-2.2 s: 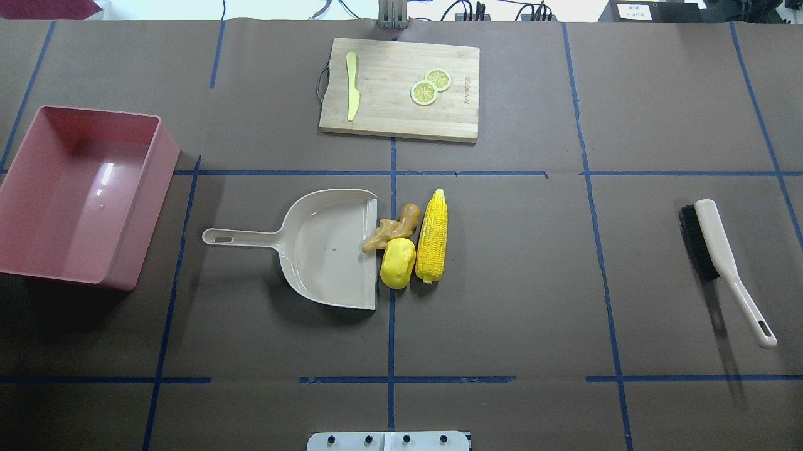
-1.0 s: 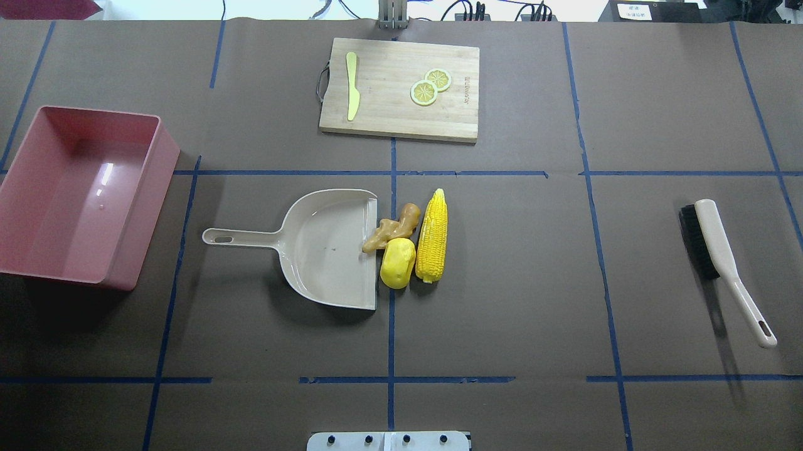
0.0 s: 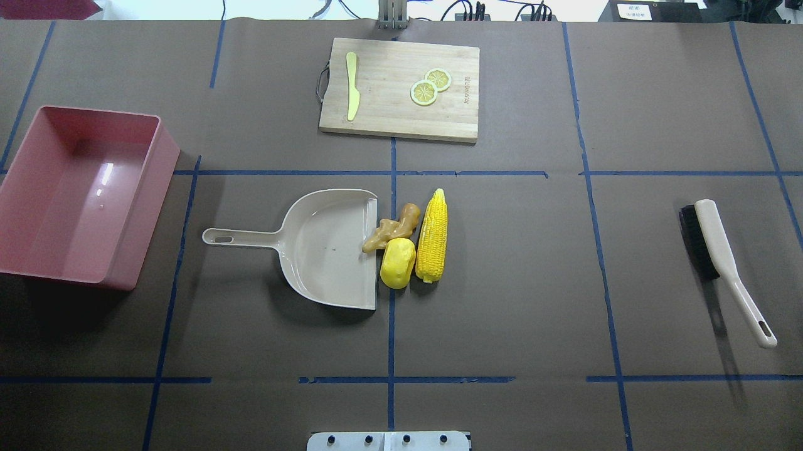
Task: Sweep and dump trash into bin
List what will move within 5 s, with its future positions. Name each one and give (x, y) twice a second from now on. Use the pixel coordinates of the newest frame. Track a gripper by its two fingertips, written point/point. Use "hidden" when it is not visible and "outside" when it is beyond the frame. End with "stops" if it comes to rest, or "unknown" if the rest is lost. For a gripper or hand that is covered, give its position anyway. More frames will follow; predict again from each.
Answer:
beige brush with black bristles: (723, 263) (723, 263) (723, 263) (723, 263) (723, 263) (723, 263) (723, 263) (728, 263) (728, 260) (721, 247) (711, 229)
robot's left gripper: outside outside (14, 83)/(53, 114) (76, 91)/(109, 128) (107, 103)/(139, 143) (120, 111)/(150, 151) (125, 116)/(154, 156) (125, 116)/(154, 156) (133, 116)/(158, 157) (153, 126)/(166, 172) (204, 182)/(202, 230)
robot's right gripper: outside outside outside (768, 221)/outside (732, 264)/(779, 269) (718, 288)/(765, 290) (713, 300)/(758, 302) (720, 303)/(742, 303) (723, 299)/(736, 299) (719, 283)/(733, 284) (693, 261)/(708, 262)

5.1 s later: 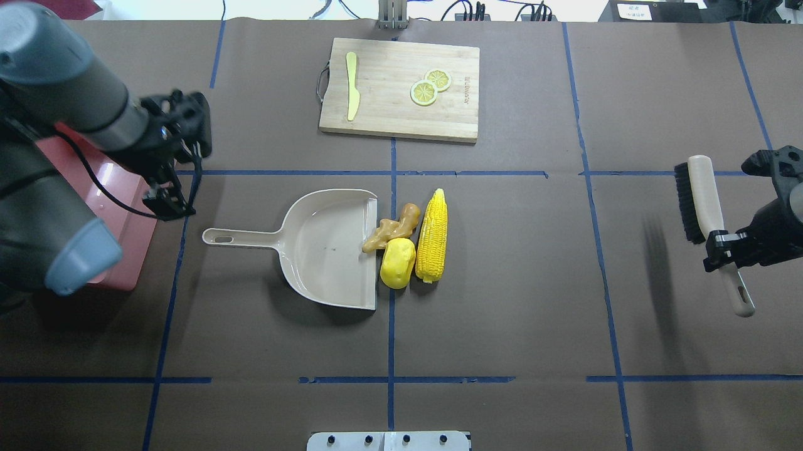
beige brush with black bristles: (709, 225) (686, 210) (685, 209) (684, 208) (681, 209) (658, 215) (636, 220) (610, 227) (548, 238) (515, 249) (497, 261)
robot's left gripper: (214, 192)/(210, 240) (245, 212)/(239, 258) (247, 219)/(242, 264) (249, 226)/(244, 271) (248, 229)/(244, 268) (233, 231)/(231, 247) (236, 227)/(234, 243) (239, 234)/(237, 250) stops
robot's right gripper: (689, 258)/(703, 259) (680, 254)/(695, 255) (676, 252)/(691, 254) (675, 252)/(690, 253) (675, 252)/(690, 254) (674, 253)/(689, 255) (662, 254)/(677, 257) (595, 269)/(610, 272) (535, 278)/(550, 280) (508, 288)/(522, 289) (492, 300)/(506, 300)

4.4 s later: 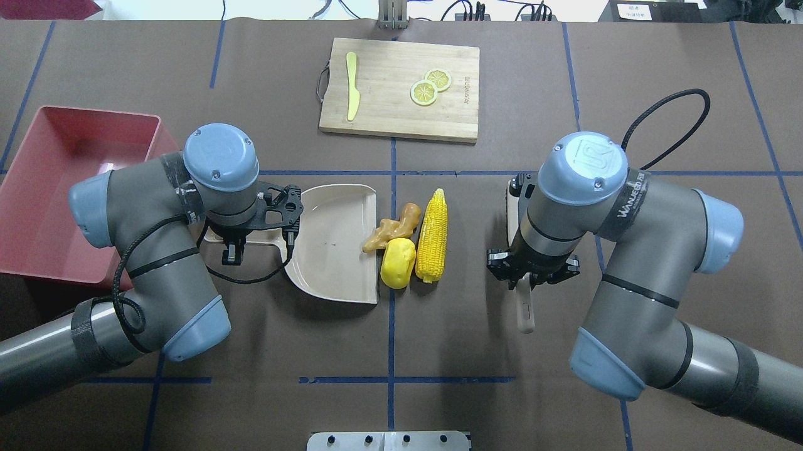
beige brush with black bristles: (518, 247) (500, 259) (477, 263) (454, 267) (432, 269) (417, 269) (409, 273) (393, 275) (371, 272) (361, 267) (366, 257)
yellow corn cob: (432, 238) (432, 238) (425, 236) (418, 235) (409, 233) (394, 234) (385, 233) (369, 234) (348, 235) (338, 233) (343, 244)
tan ginger root: (393, 228) (393, 228) (387, 228) (381, 227) (373, 227) (359, 224) (352, 220) (341, 219) (325, 219) (318, 217) (321, 227)
yellow oval potato: (398, 263) (398, 263) (394, 263) (390, 263) (376, 264) (323, 266) (319, 263) (317, 264) (313, 266) (309, 262) (312, 272)
robot's right gripper: (510, 286)/(525, 287) (497, 299)/(511, 299) (472, 311)/(486, 310) (446, 315)/(460, 314) (421, 309)/(435, 308) (414, 310)/(428, 309) (409, 318)/(423, 317) (388, 317)/(402, 316) (364, 315)/(378, 313) (356, 310)/(370, 308) (359, 301)/(374, 299)

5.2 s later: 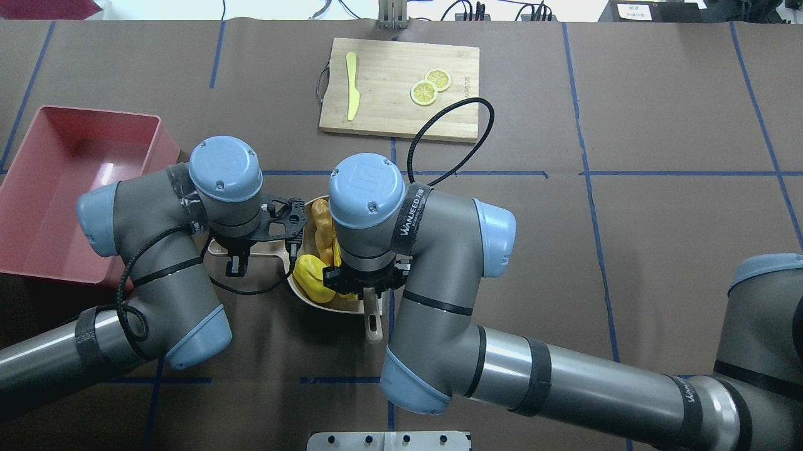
beige dustpan: (316, 252) (318, 251) (326, 245) (299, 186) (232, 133) (120, 110) (8, 87) (2, 115) hidden hidden hidden
beige brush with black bristles: (368, 253) (377, 242) (424, 224) (508, 186) (582, 155) (629, 143) (677, 130) (681, 132) (683, 134) (690, 152) (697, 170)
yellow corn cob: (346, 252) (350, 251) (358, 245) (331, 185) (260, 132) (140, 109) (21, 87) hidden hidden hidden (104, 227)
tan ginger root: (324, 232) (327, 231) (333, 225) (301, 167) (276, 125) hidden hidden hidden hidden hidden (29, 257)
yellow oval potato: (314, 278) (317, 278) (325, 273) (298, 218) (231, 166) (120, 136) (9, 107) hidden hidden hidden hidden
robot's left gripper: (243, 247)/(241, 263) (247, 249)/(245, 265) (253, 247)/(251, 263) (240, 212)/(240, 228) (148, 155)/(152, 170) (8, 116)/(17, 131) outside outside outside outside outside
robot's right gripper: (360, 296)/(374, 295) (374, 274)/(390, 274) (435, 258)/(452, 258) (517, 222)/(534, 223) (582, 203)/(599, 204) (642, 188)/(659, 188) (672, 182)/(689, 182) (675, 183)/(692, 183) (677, 186)/(694, 185) (684, 195)/(701, 195) (695, 223)/(710, 223)

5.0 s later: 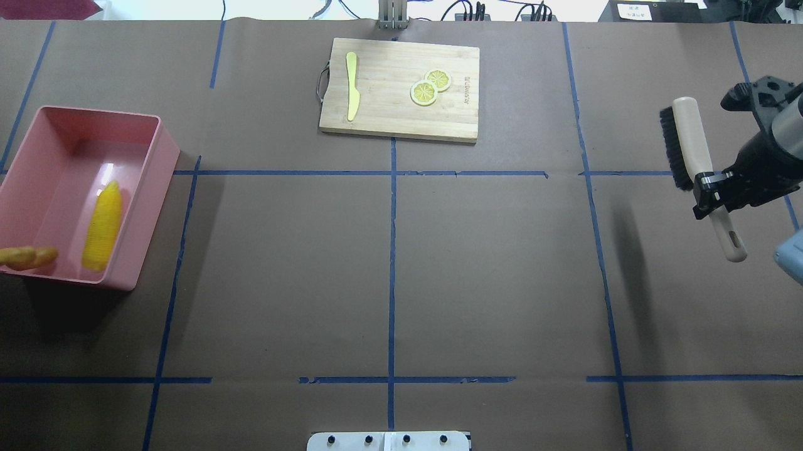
beige dustpan: hidden hidden (5, 130) (19, 124) (46, 111) (64, 108) (72, 112) (86, 120) (179, 176) (252, 218) (287, 239)
beige brush with black bristles: (696, 169) (704, 181) (719, 201) (729, 225) (730, 247) (731, 258) (721, 258) stops
tan ginger root: (26, 257) (64, 262) (78, 264) (78, 264) (78, 264) (78, 264) (78, 264) (78, 264) (78, 264) hidden hidden
robot's left gripper: outside outside outside outside outside outside outside outside (76, 181)/(76, 201) (171, 213)/(168, 231) (212, 229)/(208, 245)
robot's right gripper: (695, 222)/(710, 221) (701, 230)/(716, 230) (709, 239)/(723, 240) (731, 270)/(746, 271) (728, 294)/(741, 294) (726, 299)/(738, 299) (715, 296)/(745, 295) (707, 282)/(750, 281) (738, 235)/(783, 238) (758, 204)/outside (761, 197)/outside

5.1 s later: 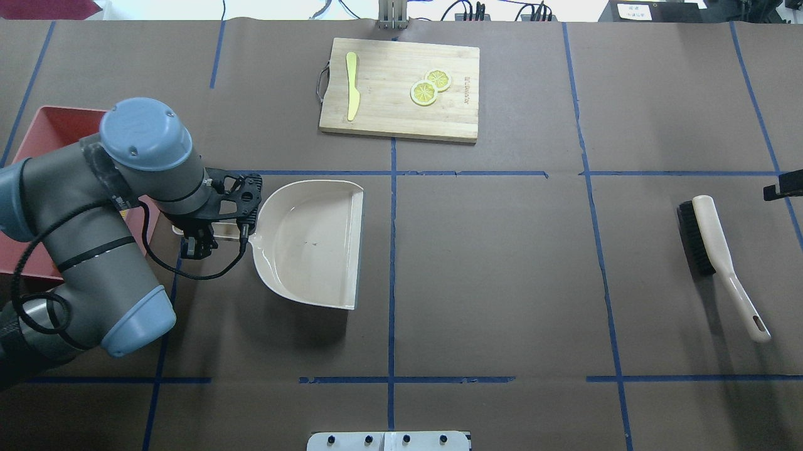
beige dustpan: (290, 242) (299, 244) (304, 242) (312, 242) stops
robot's left gripper: (214, 230)/(211, 247) (229, 232)/(225, 248) (233, 231)/(231, 247) (236, 232)/(235, 248) (246, 234)/(244, 250) (243, 230)/(240, 246) (222, 203)/(217, 244) (184, 189)/(181, 238) (86, 130)/(116, 180) outside/(20, 150) outside
robot's right gripper: (761, 197)/outside (758, 185)/outside (757, 180)/(802, 186) (758, 180)/outside (759, 180)/outside (758, 179)/outside (758, 179)/outside (760, 175)/outside (780, 164)/outside outside outside

